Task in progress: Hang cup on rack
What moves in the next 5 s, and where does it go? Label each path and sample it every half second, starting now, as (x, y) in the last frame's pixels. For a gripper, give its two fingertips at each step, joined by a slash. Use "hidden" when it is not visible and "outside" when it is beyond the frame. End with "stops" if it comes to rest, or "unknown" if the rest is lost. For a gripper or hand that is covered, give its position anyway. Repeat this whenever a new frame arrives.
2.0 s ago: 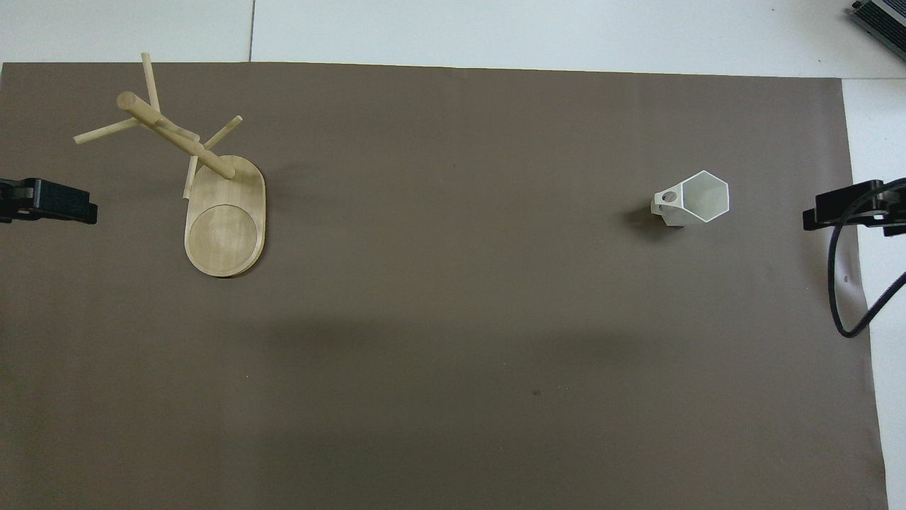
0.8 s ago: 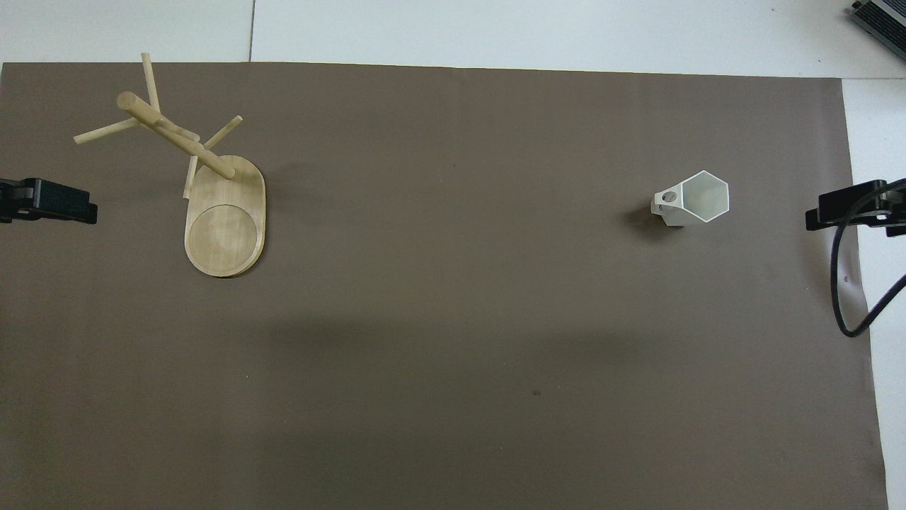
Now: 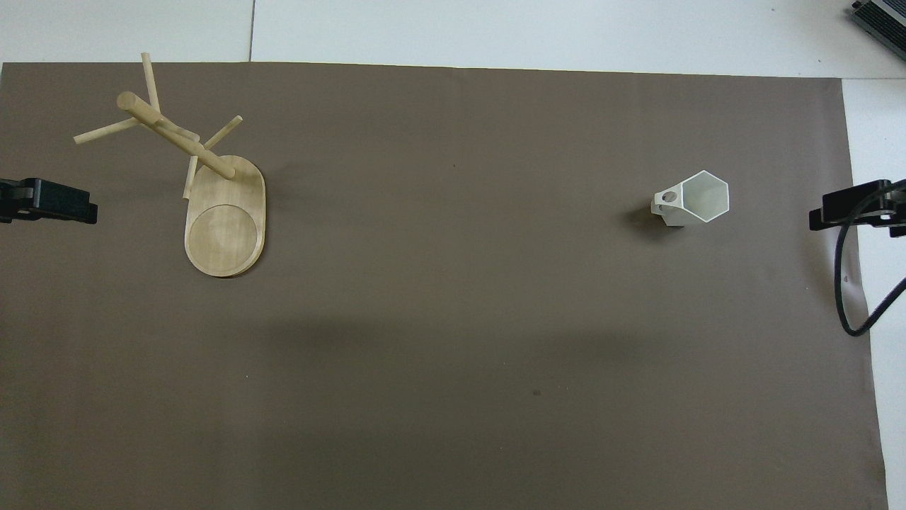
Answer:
robot's right gripper: (892, 227)/(816, 221) (892, 228)/(816, 221) (892, 228)/(816, 221) (886, 215)/(811, 208) (862, 214)/(791, 208) (837, 213)/(771, 210) (818, 221)/(759, 216) (804, 219)/(747, 214) (788, 208)/(733, 203) (766, 204)/(714, 198) (753, 204)/(703, 198)

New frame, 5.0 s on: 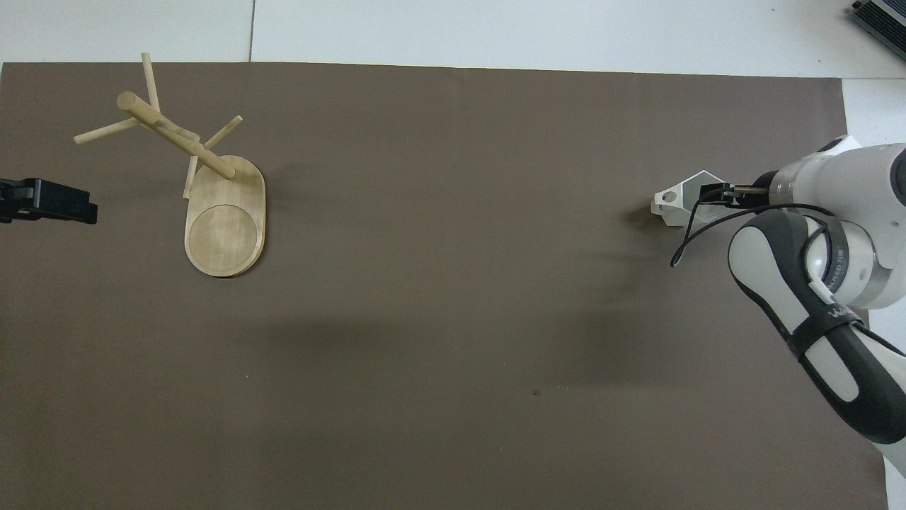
white faceted cup: (694, 200) (694, 200) (697, 198) (700, 200) (703, 203) (720, 200) (751, 181) (767, 192) (784, 201) (791, 217) (762, 226)
robot's left gripper: (84, 213)/(2, 213) (84, 213)/(2, 213) (84, 213)/(2, 213) (84, 213)/(2, 213) (84, 213)/(2, 213) (84, 213)/(2, 213) (79, 220)/outside (90, 247)/(9, 267) (141, 292)/(76, 341) (196, 268)/(163, 338) (210, 225)/(201, 299)
robot's right gripper: (753, 204)/(703, 198) (746, 204)/(706, 199) (731, 203)/(716, 201) (724, 203)/(722, 202) (727, 205)/(725, 205) (748, 204)/(746, 204) (780, 184)/(778, 184) (802, 195)/(799, 194) (819, 204)/(816, 204) (830, 221)/(827, 220) (795, 228)/(792, 228)

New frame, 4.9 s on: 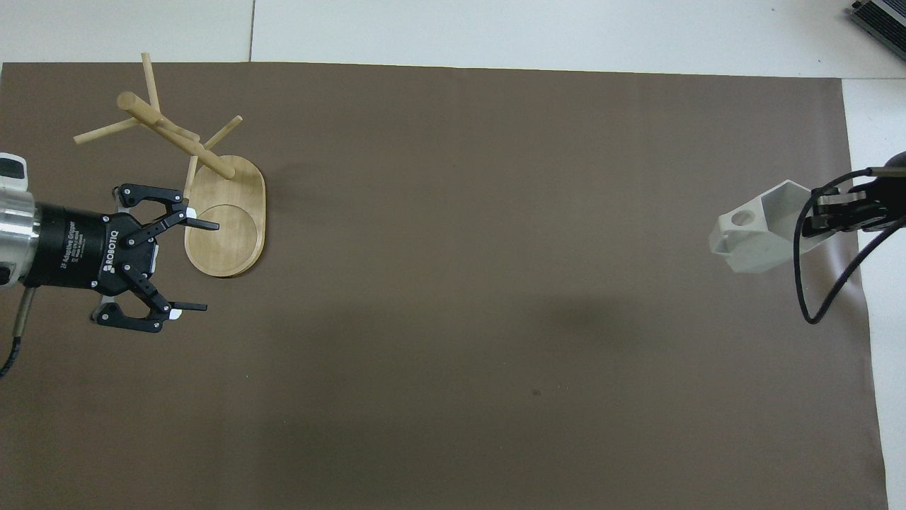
white faceted cup: (772, 227) (693, 220) (584, 213) (478, 230) (385, 251) (342, 273) (329, 281) (326, 279) stops
robot's left gripper: (210, 228)/(199, 303) (218, 209)/(214, 283) (246, 191)/(248, 264) (256, 187)/(261, 259) (311, 195)/(317, 266) (305, 212)/(305, 282) (265, 210)/(265, 279) (274, 231)/(266, 301) (294, 244)/(284, 317) (312, 259)/(301, 333) (314, 260)/(306, 326)
robot's right gripper: (807, 229)/(804, 228) (729, 222)/(726, 221) (616, 221)/(613, 220) (522, 244)/(520, 243) (407, 268)/(404, 267) (384, 286)/(382, 284) (369, 300)/(366, 299) (368, 293)/(365, 292) stops

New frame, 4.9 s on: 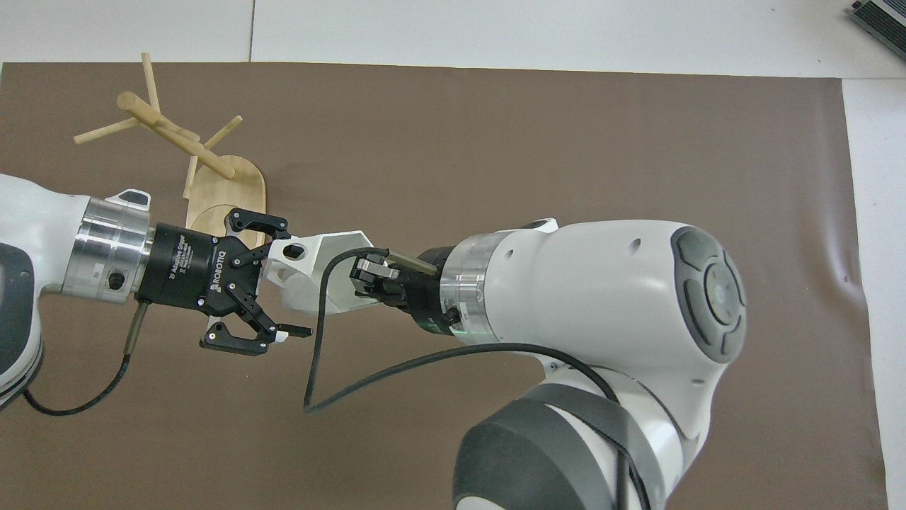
white faceted cup: (321, 273) (316, 278) (313, 276) (303, 261) (289, 236) (274, 210) (255, 184) (240, 166) (241, 156) (241, 150) (240, 149)
robot's left gripper: (314, 260)/(305, 330) (311, 264)/(305, 319) (308, 264)/(303, 320) (292, 254)/(291, 307) (270, 241)/(280, 286) (250, 214)/(271, 251) (232, 197)/(259, 229) (214, 182)/(246, 207) (217, 175)/(251, 198) stops
robot's right gripper: (365, 288)/(362, 287) (361, 291)/(359, 290) (384, 293)/(345, 275) (401, 298)/(336, 266) (407, 292)/(343, 259) (445, 256)/(383, 229) (499, 215)/(441, 195) (569, 181)/(511, 174) (640, 164)/(584, 179) (717, 168)/(662, 195) (774, 185)/(718, 216)

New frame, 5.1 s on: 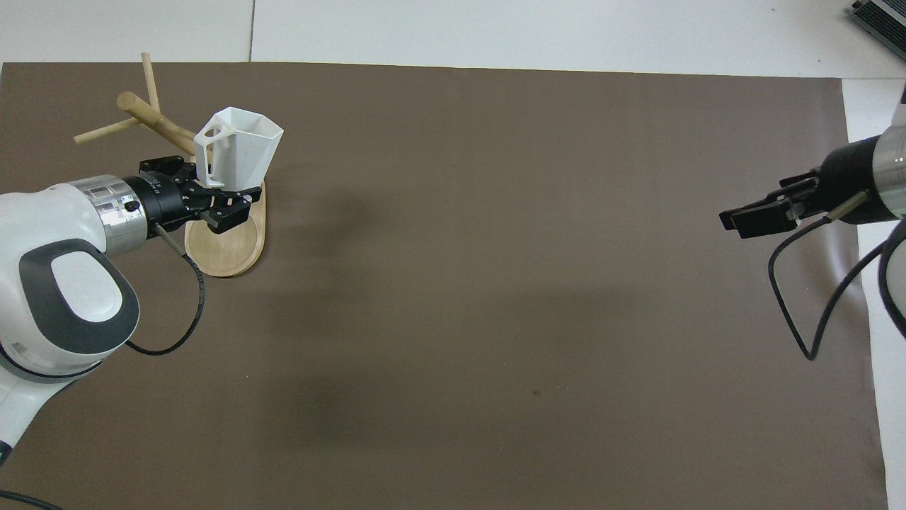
white faceted cup: (239, 149) (231, 144) (216, 140) (211, 137) (205, 135) (204, 137) stops
robot's left gripper: (218, 169)/(252, 191) (210, 165)/(244, 187) (197, 163)/(232, 182) (192, 161)/(228, 176) (188, 159)/(224, 173) (173, 157)/(224, 175) (161, 157)/(210, 187) (89, 153)/(140, 197) (46, 140)/(86, 204) (65, 149)/(59, 220) (86, 185)/(35, 230)
robot's right gripper: (781, 188)/(724, 219) (827, 207)/(768, 228) (857, 213)/(789, 227) (863, 220)/(791, 219) stops

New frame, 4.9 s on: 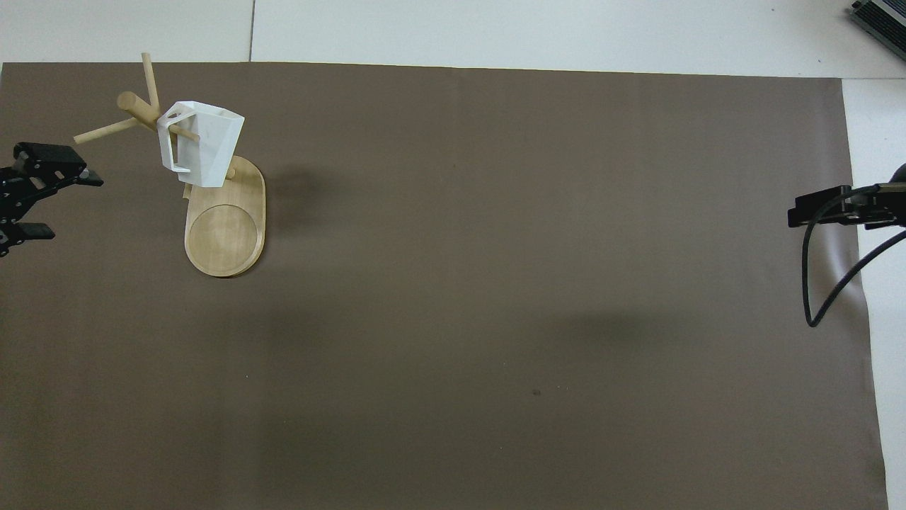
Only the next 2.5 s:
robot's left gripper: (87, 180)/(40, 229) (81, 219)/(7, 228) (65, 226)/outside (71, 228)/outside (75, 235)/outside (94, 244)/(14, 243)

